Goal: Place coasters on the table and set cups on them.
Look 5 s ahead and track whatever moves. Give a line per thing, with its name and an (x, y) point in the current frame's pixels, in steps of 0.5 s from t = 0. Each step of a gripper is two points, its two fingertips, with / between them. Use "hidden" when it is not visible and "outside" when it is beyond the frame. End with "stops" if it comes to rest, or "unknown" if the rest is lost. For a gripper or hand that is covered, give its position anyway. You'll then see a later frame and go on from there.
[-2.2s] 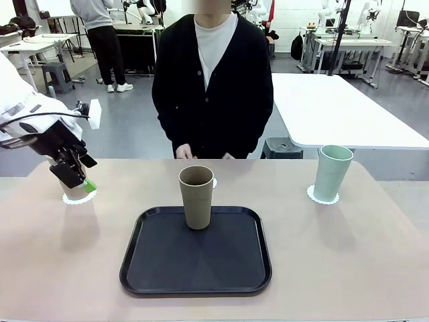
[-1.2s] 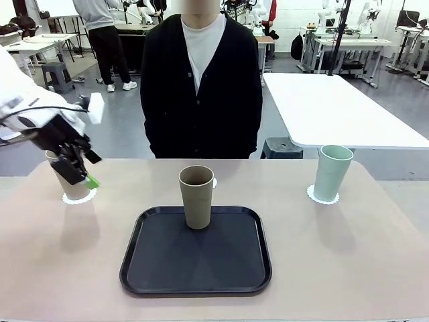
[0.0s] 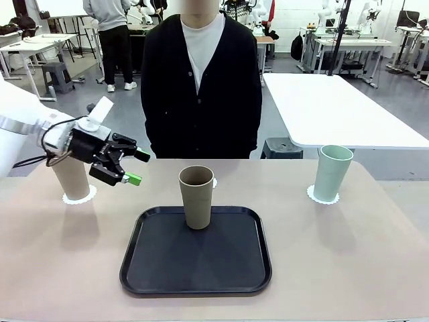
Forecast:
robot's left gripper: (142, 181)/(150, 159) (136, 179)/(144, 158) (138, 180)/(147, 159) (155, 196)/(160, 178) (163, 211)/(169, 189) (174, 208)/(178, 187) (181, 204)/(184, 184) (185, 204)/(188, 185) (186, 209)/(189, 190) (189, 213)/(193, 195) (194, 216)/(199, 197)

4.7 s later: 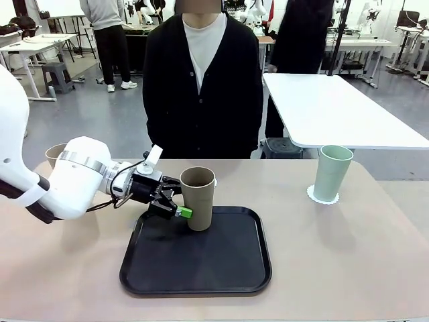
brown plastic cup: (198, 197) (199, 198) (200, 199) (204, 199) (199, 181) (194, 152) (189, 126) (190, 126) (194, 124) (200, 121) (201, 121)
robot's left gripper: (191, 215)/(196, 196) (197, 216)/(202, 198) (204, 212)/(208, 200) (204, 212)/(208, 200) (201, 209)/(208, 193) (192, 161)/(198, 147) (189, 141)/(195, 128) (189, 140)/(194, 127) (195, 134)/(199, 124) (201, 128)/(205, 120) (201, 129)/(205, 120)

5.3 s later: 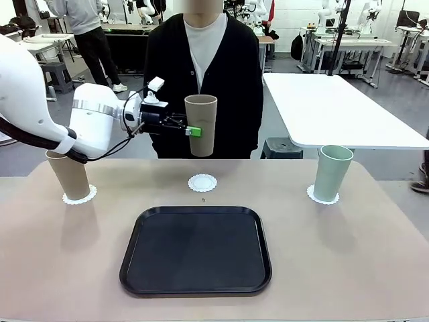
brown plastic cup: (201, 124) (208, 137) (204, 142) (201, 146) (203, 146) (203, 148) (203, 151) (206, 154) (205, 155) (204, 158) (203, 159)
robot's left gripper: (202, 134)/(206, 125) (207, 147)/(212, 138) (199, 150)/(206, 142) (199, 157)/(207, 148) (200, 156)/(209, 146) (200, 157)/(209, 148) (200, 161)/(211, 151) (202, 165)/(214, 155) (201, 166)/(213, 155) (200, 169)/(212, 158) (198, 170)/(211, 159)

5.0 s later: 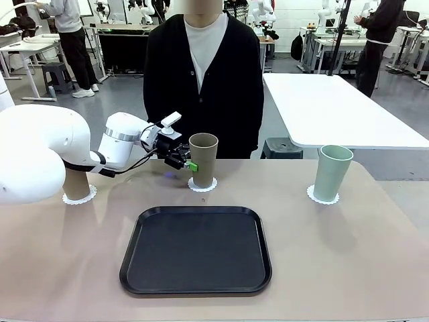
robot's left gripper: (198, 170)/(211, 159) (196, 170)/(210, 159) (194, 171)/(209, 160) (192, 173)/(207, 162) (192, 174)/(207, 162) (191, 174)/(206, 163) (191, 171)/(205, 160) (174, 161)/(188, 151) (132, 143)/(145, 131) (141, 135)/(137, 120) (135, 140)/(135, 126)

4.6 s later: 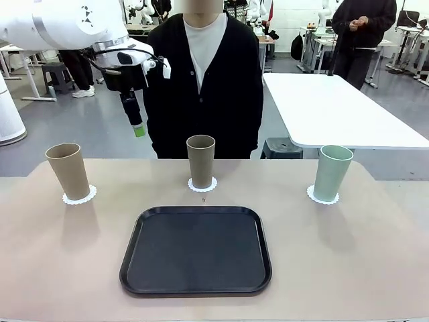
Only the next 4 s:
robot's left gripper: (141, 136)/(138, 122) (135, 140)/(134, 126) (145, 137)/(138, 124) (118, 181)/(91, 174) (115, 179)/(94, 178) (34, 152)/(49, 173) outside outside outside

